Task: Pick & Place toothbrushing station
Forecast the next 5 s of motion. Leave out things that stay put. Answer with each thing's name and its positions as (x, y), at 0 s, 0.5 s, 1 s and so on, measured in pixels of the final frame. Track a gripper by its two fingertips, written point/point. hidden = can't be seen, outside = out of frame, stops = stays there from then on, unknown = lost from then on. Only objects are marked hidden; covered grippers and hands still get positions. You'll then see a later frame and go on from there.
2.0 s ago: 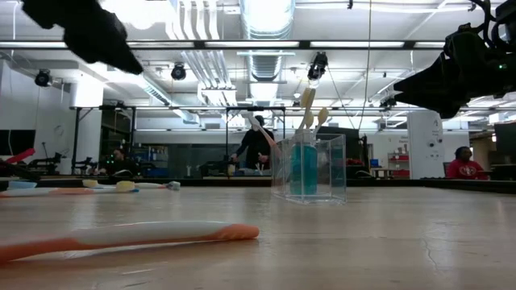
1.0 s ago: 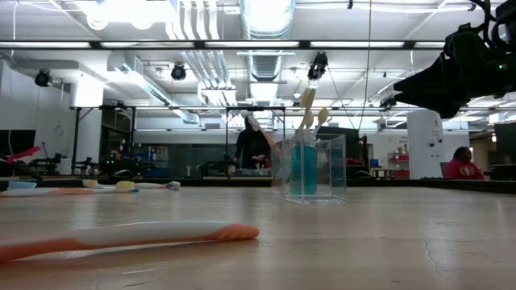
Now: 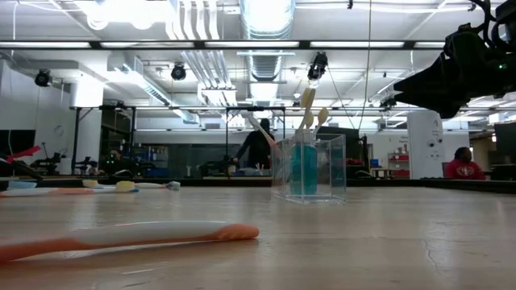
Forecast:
orange and white toothbrush: (109, 238) (109, 238) (110, 238) (112, 223) (113, 176) (107, 84) (132, 34) (177, 29) (202, 84) (205, 88) (210, 92)
robot's left gripper: outside outside outside outside outside outside outside (120, 4)/(119, 2) (155, 51)/(154, 50) (160, 55)/(160, 55) (172, 61)/(171, 61)

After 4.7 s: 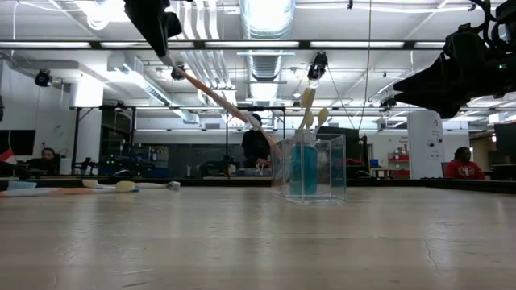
orange and white toothbrush: (206, 89) (212, 93) (216, 97) stops
robot's left gripper: (164, 57)/(163, 56) (174, 62)/(173, 61) (176, 62)/(175, 61) stops
robot's right gripper: (394, 88)/(395, 98) (394, 88)/(395, 98) (394, 88)/(395, 98) (394, 88)/(395, 98) (394, 88)/(395, 98) (394, 88)/(395, 98) (394, 88)/(395, 98) (394, 93)/(397, 99) (399, 67)/(393, 81) (390, 27)/(380, 46) (369, 54)/(359, 72)

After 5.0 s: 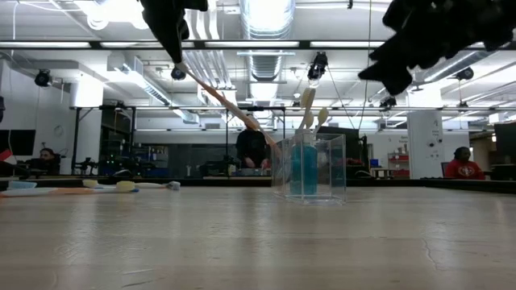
orange and white toothbrush: (219, 97) (219, 97) (219, 97) (219, 97) (213, 99) (198, 103) (187, 105) (188, 105) (195, 105) (197, 102) (201, 97)
clear plastic organizer: (309, 168) (309, 168) (309, 168) (297, 168) (265, 168) (229, 168) (215, 168) stops
blue mouthwash bottle: (304, 164) (304, 164) (304, 164) (297, 164) (272, 164) (238, 164) (224, 164) stops
robot's left gripper: (178, 62)/(178, 62) (178, 62)/(178, 62) (178, 63)/(178, 62) (178, 63)/(178, 62) (174, 64)/(173, 63) (157, 66)/(156, 65) (154, 67)/(153, 66) (155, 67)/(155, 66) (160, 66)/(160, 66) stops
robot's right gripper: (369, 54)/(359, 72) (369, 99)/(360, 114) (357, 138)/(349, 148) (334, 156)/(329, 164) (287, 181)/(287, 186) (238, 179)/(242, 184) (243, 171)/(242, 180) (304, 52)/(293, 66) outside/(360, 9) outside outside

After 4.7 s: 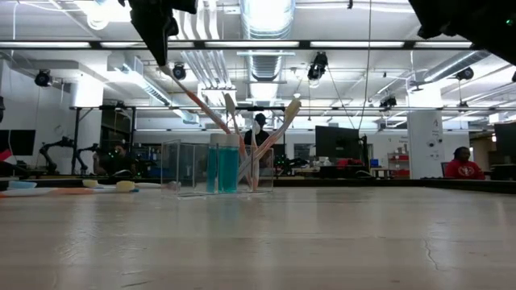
orange and white toothbrush: (198, 101) (203, 95) (208, 89) (213, 94) (217, 106) (222, 118) (230, 124) (238, 128) (245, 132) (251, 134) (257, 135)
robot's left gripper: (163, 64)/(162, 64) (163, 64)/(163, 63) (165, 62)/(164, 61) (177, 39)/(176, 38) (175, 56)/(174, 55) (190, 79)/(189, 79) (208, 87)/(207, 87) (214, 86)/(213, 86) (221, 87)/(220, 87) (232, 84)/(231, 84) (253, 86)/(252, 86)
robot's right gripper: outside outside outside (408, 3)/(391, 20) (408, 3)/(390, 21) (406, 13)/(388, 30) (404, 24)/(387, 40) stops

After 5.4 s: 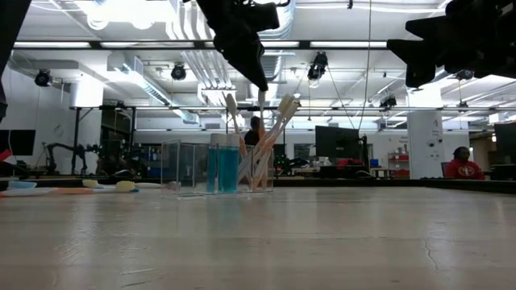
orange and white toothbrush: (263, 139) (262, 139) (261, 139) (246, 148) stops
robot's left gripper: (262, 91)/(262, 91) (263, 90)/(263, 90) (262, 90)/(262, 89) (255, 42)/(256, 36) (202, 36)/(209, 31) (173, 92)/(183, 90) (162, 114)/(171, 114) (131, 150)/(137, 153) (124, 169)/(126, 174) (124, 177)/(127, 181) (126, 179)/(129, 183)

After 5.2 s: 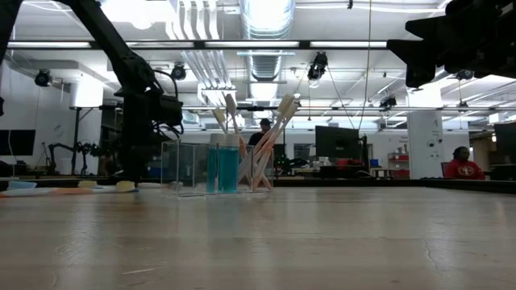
blue and white toothbrush: (107, 187) (111, 188) (113, 188) (114, 188) stops
robot's left gripper: (131, 182)/(132, 183) (136, 181)/(137, 181) (167, 165)/(167, 165) (143, 162)/(146, 162) (115, 158)/(130, 157) (117, 167)/(134, 160) (86, 158)/(100, 159) (86, 172)/(101, 174) (85, 190)/(100, 191) (96, 191)/(99, 191) (112, 170)/(114, 170)

